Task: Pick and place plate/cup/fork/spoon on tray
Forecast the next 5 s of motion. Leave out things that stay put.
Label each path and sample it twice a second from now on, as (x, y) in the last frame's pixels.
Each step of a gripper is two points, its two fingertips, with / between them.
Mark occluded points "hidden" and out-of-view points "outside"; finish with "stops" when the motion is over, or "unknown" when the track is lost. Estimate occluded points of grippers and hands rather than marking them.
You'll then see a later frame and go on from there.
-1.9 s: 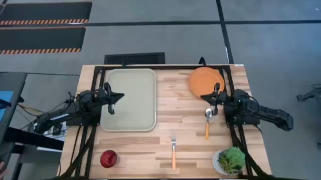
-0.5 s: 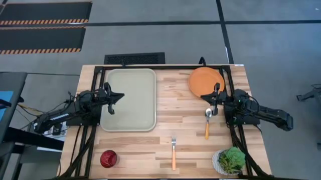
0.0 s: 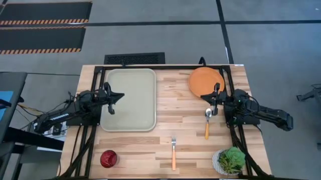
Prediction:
robot's left gripper: (125, 95)/(125, 95) (125, 94)/(125, 94) (122, 87)/(122, 87) (115, 90)/(115, 90) (109, 91)/(112, 92) (103, 92)/(108, 94) (106, 93)/(109, 95) (107, 92)/(112, 93) (109, 92)/(111, 93) (112, 89)/(113, 90) (114, 76)/(115, 76)

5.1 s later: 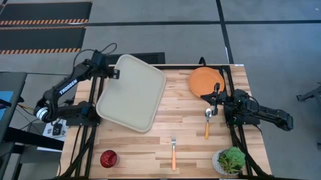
beige tray: (131, 93) (130, 91) (136, 92) (144, 100) (150, 105) (153, 106) (155, 107) (156, 108) (158, 107) (156, 108) (155, 109)
robot's left gripper: (114, 73)/(115, 73) (117, 67)/(118, 68) (131, 64)/(131, 65) (146, 73)/(146, 74) (154, 79)/(155, 79) (159, 77)/(159, 78) (161, 80)/(162, 80) (162, 81)/(162, 81) (165, 81)/(165, 81) (162, 81)/(162, 83) (158, 79)/(158, 81)

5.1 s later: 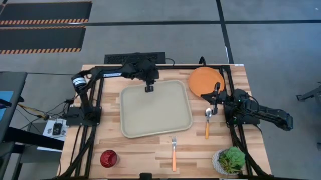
fork with orange handle: (174, 154) (174, 154) (174, 154) (174, 154) (174, 156) (174, 160) stops
robot's left gripper: (155, 80)/(155, 82) (140, 95)/(140, 95) (129, 86)/(130, 89) (121, 89)/(123, 92) (123, 90)/(124, 91) (126, 89)/(127, 90) (127, 89)/(128, 90) stops

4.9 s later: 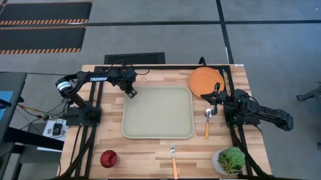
robot's left gripper: (128, 89)/(130, 91) (128, 85)/(130, 87) (140, 90)/(140, 91) (139, 101)/(139, 101) (139, 105)/(139, 105) (134, 110)/(134, 110) (129, 120)/(129, 120) (125, 131)/(125, 131) (115, 145)/(115, 148) (113, 148)/(112, 154) (115, 148)/(114, 153)

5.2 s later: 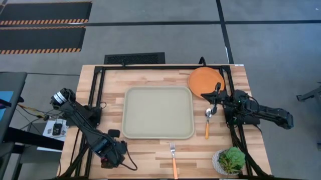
red cup: (110, 159) (117, 155) (138, 132) (162, 106) (175, 95) (177, 92) (179, 90) (181, 89) (182, 91) (183, 93) (184, 93)
robot's left gripper: (115, 150)/(115, 152) (116, 150)/(116, 150) (136, 126)/(136, 126) (159, 96)/(159, 96) (173, 86)/(173, 86) (174, 86)/(174, 86) (174, 85)/(174, 86) (176, 83)/(177, 85) stops

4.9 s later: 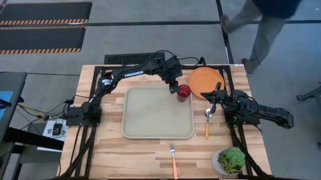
spoon with orange handle: (208, 123) (208, 123) (208, 123) (208, 123) (208, 123) (208, 123) (216, 123) (211, 121) (187, 112) (171, 108) (154, 103)
robot's left gripper: (177, 85)/(178, 87) (175, 90)/(175, 93) (160, 105)/(160, 107) (151, 108)/(151, 111) (151, 109)/(151, 112) (151, 113)/(150, 115) (150, 113)/(150, 116) (150, 117)/(149, 120) (151, 117)/(151, 120) (153, 108)/(156, 117) (147, 102)/(153, 109)
robot's right gripper: (200, 94)/(201, 93) (200, 97)/(200, 96) (200, 101)/(200, 101) (202, 104)/(202, 103) (207, 108)/(208, 105) (209, 113)/(211, 108) (209, 111)/(209, 111) (207, 108)/(207, 108) (193, 99)/(193, 99) (173, 98)/(173, 98) (165, 95)/(165, 94)

